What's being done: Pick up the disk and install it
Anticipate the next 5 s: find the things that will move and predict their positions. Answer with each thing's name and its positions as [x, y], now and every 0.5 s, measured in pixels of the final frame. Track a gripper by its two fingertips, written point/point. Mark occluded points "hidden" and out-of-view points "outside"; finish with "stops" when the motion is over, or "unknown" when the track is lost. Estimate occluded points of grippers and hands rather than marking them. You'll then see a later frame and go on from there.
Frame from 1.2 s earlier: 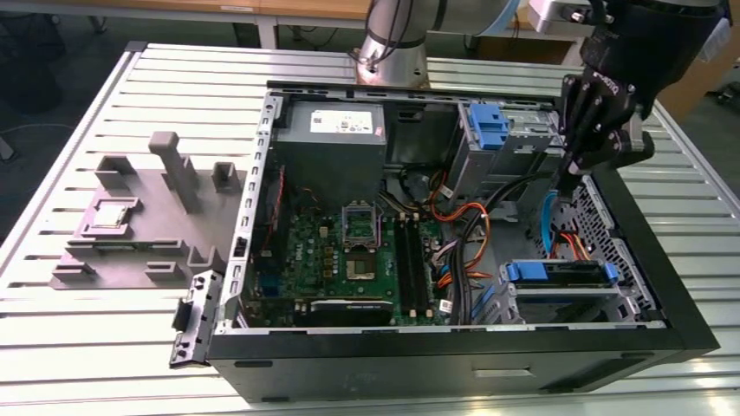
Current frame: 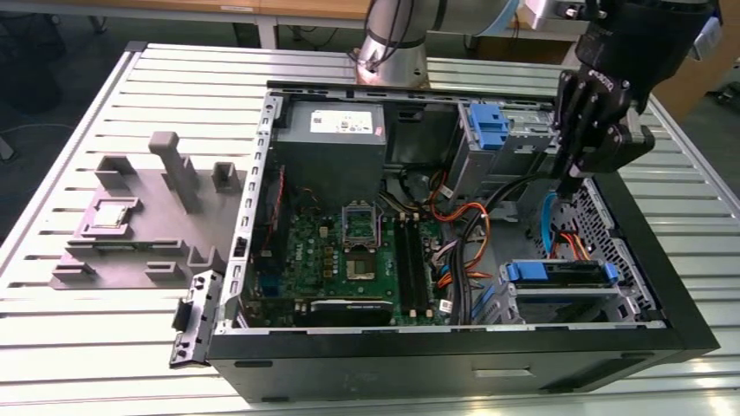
gripper: [558, 178]/[565, 190] [558, 183]/[565, 195] [561, 189]/[568, 200] [564, 199]/[566, 202] [563, 204]/[565, 207] [560, 206]/[567, 216] [559, 211]/[565, 221] [561, 215]/[563, 218] [562, 220]/[565, 223] stops

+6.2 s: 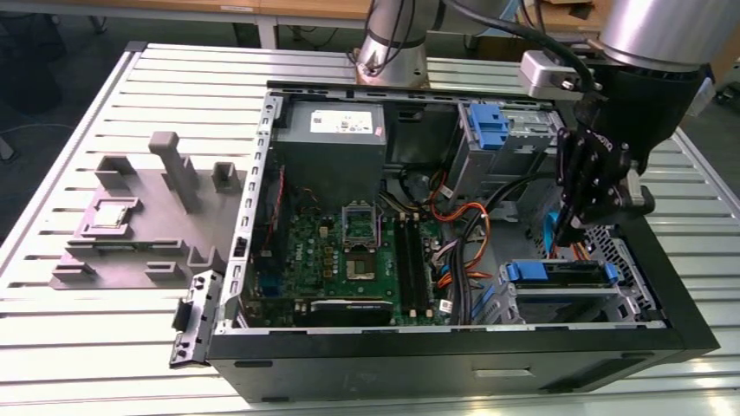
gripper: [565, 234]/[568, 239] [568, 239]/[570, 243] [570, 245]/[573, 250] [569, 243]/[571, 248] [568, 246]/[570, 250] [571, 251]/[573, 256] stops

